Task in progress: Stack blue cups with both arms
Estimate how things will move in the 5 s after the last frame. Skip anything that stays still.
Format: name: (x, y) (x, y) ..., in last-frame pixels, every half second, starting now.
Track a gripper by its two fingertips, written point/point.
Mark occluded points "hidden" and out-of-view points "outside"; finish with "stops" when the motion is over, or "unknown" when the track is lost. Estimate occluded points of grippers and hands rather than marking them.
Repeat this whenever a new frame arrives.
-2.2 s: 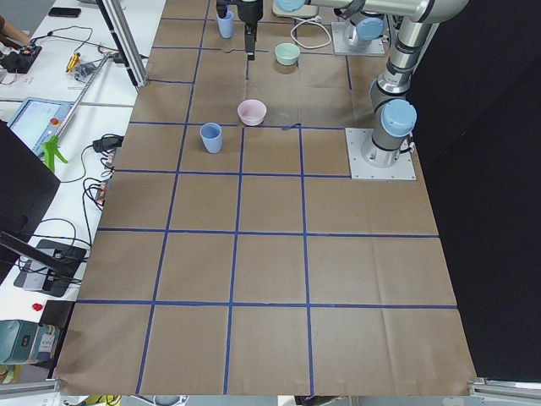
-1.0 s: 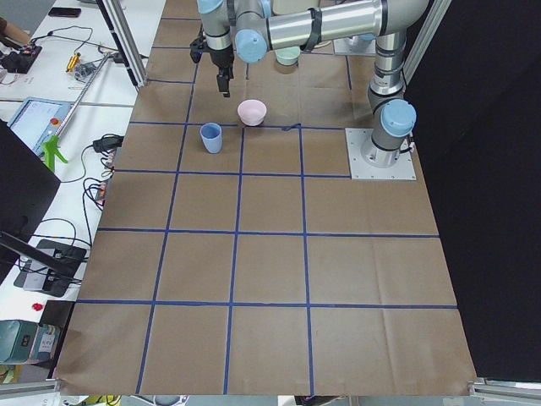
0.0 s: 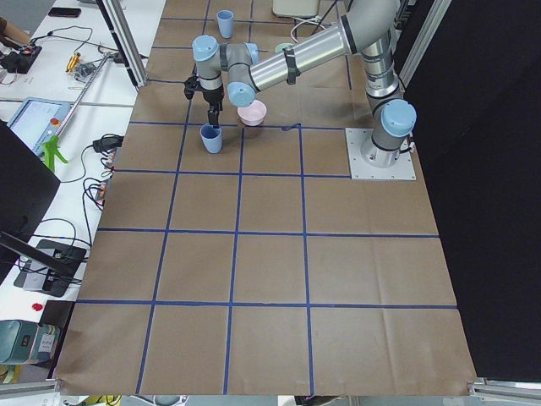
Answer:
blue plastic cup: (211, 138) (214, 137) (216, 136) (213, 114) (211, 94) (217, 85) (222, 76) (225, 71) (222, 72) stops
robot's left gripper: (217, 127)/(221, 110) (218, 130)/(221, 115) (219, 124)/(219, 123) (214, 110)/(214, 109) (213, 78)/(213, 77) (222, 60)/(223, 59) (230, 59)/(230, 58) (227, 60)/(227, 60) (225, 63)/(226, 62) (223, 62)/(227, 52) (224, 47)/(231, 34)
robot's right gripper: outside outside outside outside outside (230, 9)/outside (227, 13)/(227, 4) (228, 18)/(228, 9) (228, 18)/(229, 14) (228, 11)/(228, 11) outside

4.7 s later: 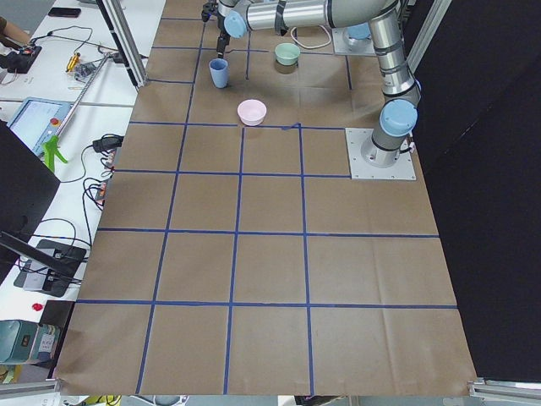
blue plastic cup: hidden hidden hidden (216, 6) (219, 19) (221, 32) (223, 45) (222, 49) (220, 54) (219, 58) (218, 61)
robot's left gripper: (222, 57)/(227, 45) (226, 44)/(233, 31) (242, 46)/(248, 32) (251, 54)/(255, 39) stops
robot's right gripper: (228, 5)/(228, 4) outside outside outside (218, 15)/(218, 14) (223, 27)/(223, 27) (225, 36)/(225, 35) (223, 40)/(223, 40) (222, 45)/(222, 44) (223, 49)/(223, 48) (221, 49)/(223, 41)

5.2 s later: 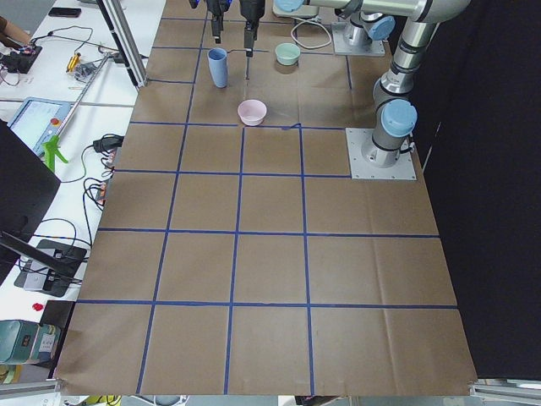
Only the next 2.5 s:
robot's right gripper: (220, 43)/(223, 32) (232, 4)/outside outside outside outside outside

